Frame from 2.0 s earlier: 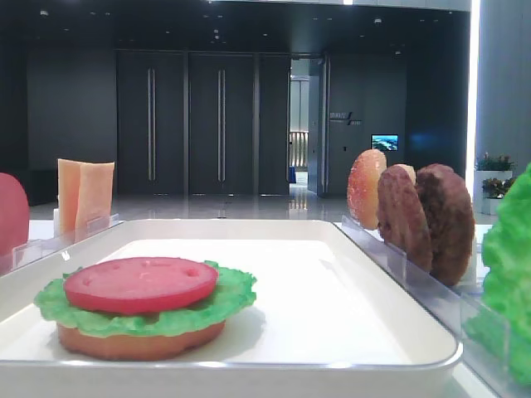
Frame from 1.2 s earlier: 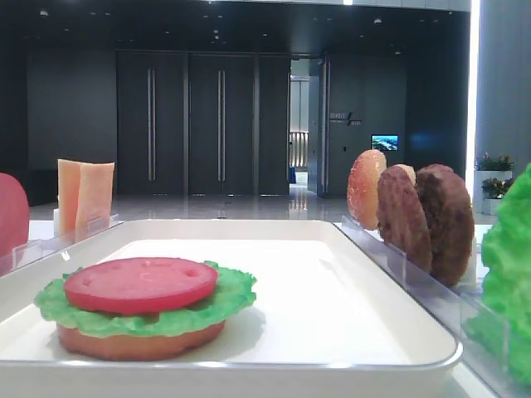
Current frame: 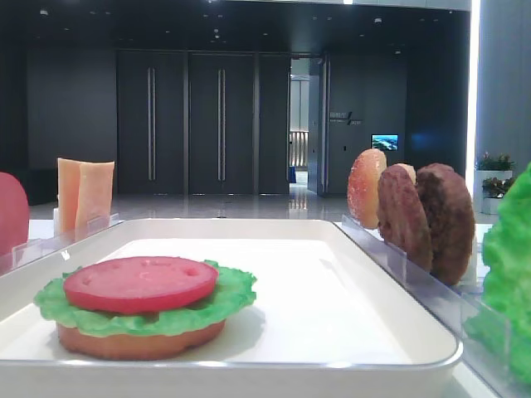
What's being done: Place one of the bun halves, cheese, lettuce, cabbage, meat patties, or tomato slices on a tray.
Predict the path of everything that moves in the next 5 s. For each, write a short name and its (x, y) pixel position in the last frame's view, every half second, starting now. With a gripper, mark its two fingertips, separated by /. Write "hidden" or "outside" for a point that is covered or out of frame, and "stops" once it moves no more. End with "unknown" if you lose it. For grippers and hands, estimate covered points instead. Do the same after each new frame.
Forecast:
brown meat patty: (405, 222) (405, 222) (405, 222) (405, 222) (405, 222) (405, 222) (405, 222) (405, 222) (405, 222) (409, 222) (415, 209)
robot's right gripper: outside outside (466, 5)/(527, 21) (374, 56)/(434, 68) (356, 81)/(415, 93) (331, 130)/(389, 141) (326, 155)/(383, 165) (335, 184)/(392, 190) (354, 186)/(386, 188) (366, 188)/(388, 189) (379, 185)/(394, 186)

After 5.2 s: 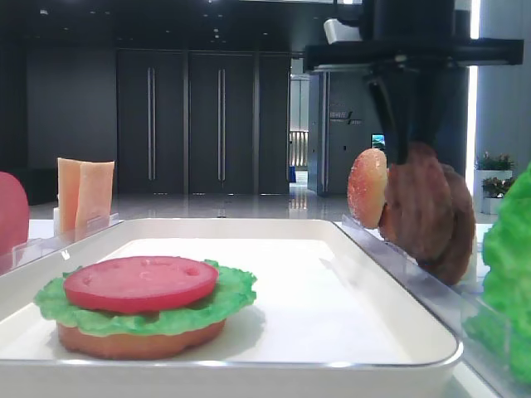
brown meat patty: (418, 202) (375, 127) (265, 102) (179, 133) (150, 181) (123, 228) (135, 243) (146, 258) (152, 266) stops
robot's right gripper: (379, 163)/(394, 164) (353, 66)/(368, 70) (249, 28)/(265, 40) (164, 46)/(177, 64) (138, 131)/(150, 147) (129, 155)/(141, 172) (130, 159)/(153, 189) (136, 171)/(199, 235) (186, 146)/(255, 197) (251, 87)/(322, 120) (400, 79)/(463, 96)

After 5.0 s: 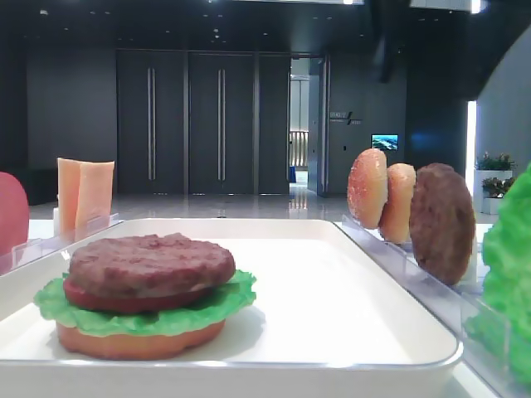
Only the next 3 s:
robot's right gripper: (380, 75)/(444, 94) outside outside outside stops

